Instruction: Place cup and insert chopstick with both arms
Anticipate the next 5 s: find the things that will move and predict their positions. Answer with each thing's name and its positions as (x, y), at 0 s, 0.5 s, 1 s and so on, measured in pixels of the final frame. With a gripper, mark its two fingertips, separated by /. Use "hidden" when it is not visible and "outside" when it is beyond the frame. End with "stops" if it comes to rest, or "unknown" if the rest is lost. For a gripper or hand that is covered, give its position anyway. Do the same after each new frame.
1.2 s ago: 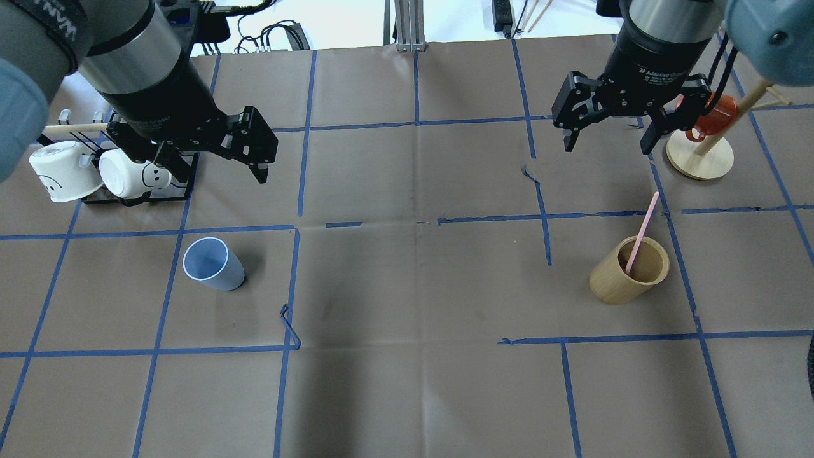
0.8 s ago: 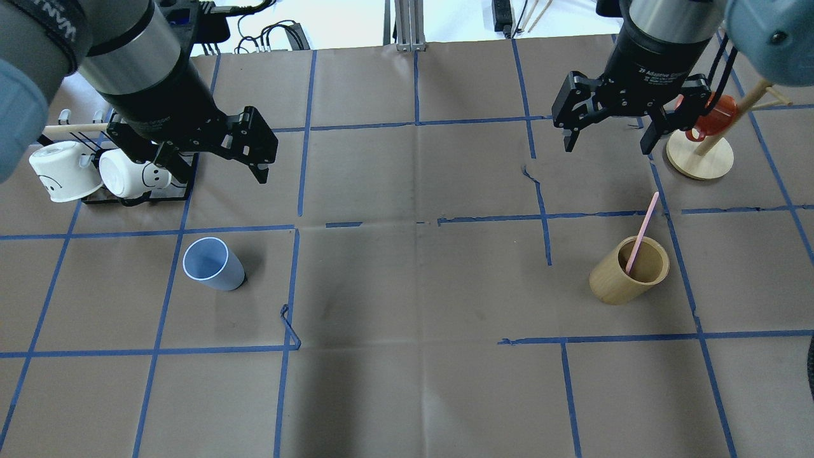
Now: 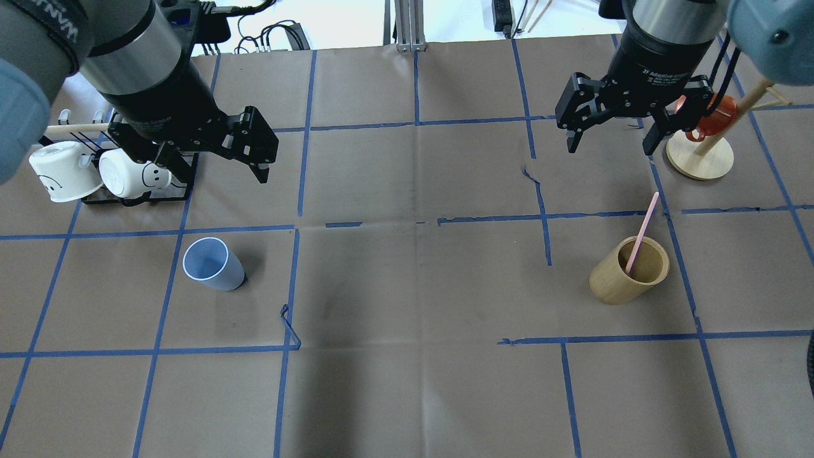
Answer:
light blue cup: (214, 263) (214, 263) (214, 263) (214, 263) (214, 263) (214, 263) (272, 239) (331, 215) (384, 204) (414, 214) (420, 212)
pink chopstick: (639, 242) (639, 242) (639, 242) (639, 242) (639, 242) (639, 242) (650, 215) (662, 189) (663, 171) (645, 171) (639, 172)
robot's left gripper: (191, 176)/(263, 176) (185, 180)/(257, 180) (173, 212)/(236, 213) (184, 240)/(236, 243) (198, 255)/(242, 257) (215, 262)/(237, 263) (232, 249)/(235, 249) (315, 207)/(317, 206) (402, 193)/(405, 192) (425, 206)/(428, 206) (414, 192)/(438, 190)
robot's right gripper: (569, 147)/(637, 150) (613, 149)/(679, 148) (632, 160)/(695, 157) (622, 188)/(680, 185) (622, 205)/(677, 201) (634, 210)/(657, 209) (648, 198)/(652, 198) (676, 147)/(680, 146) (676, 109)/(681, 109) (656, 111)/(661, 111) (650, 114)/(655, 114)

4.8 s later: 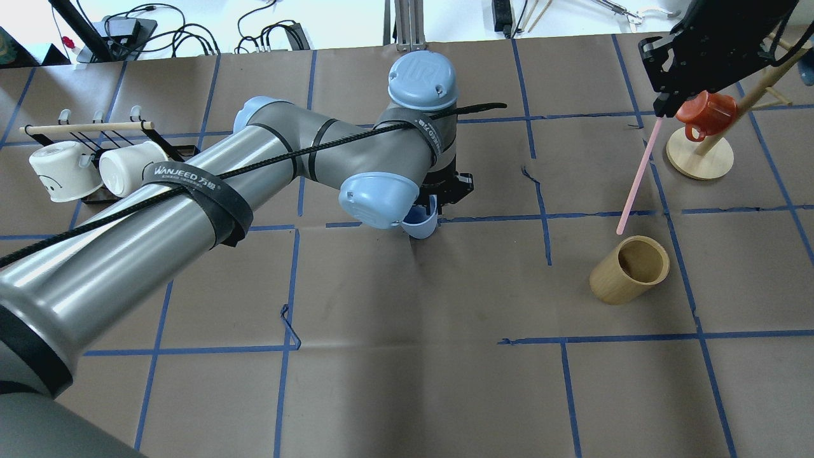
pink chopstick: (640, 172) (637, 173) (581, 165) (523, 156) (416, 141) (412, 156) (420, 182) stops
robot's left gripper: (420, 200)/(437, 199) (384, 175)/(433, 172) (302, 164)/(360, 165) (241, 162)/(307, 165) (207, 141)/(274, 142) (199, 137)/(267, 138) stops
robot's right gripper: (652, 113)/(656, 113) (645, 114)/(649, 115) (592, 109)/(596, 109) (503, 91)/(507, 91) (421, 89)/(424, 89) (414, 118)/(417, 118) (418, 139)/(421, 139) (418, 147)/(425, 149) (417, 120)/(457, 127) (482, 103)/(543, 105) (543, 136)/(608, 140)

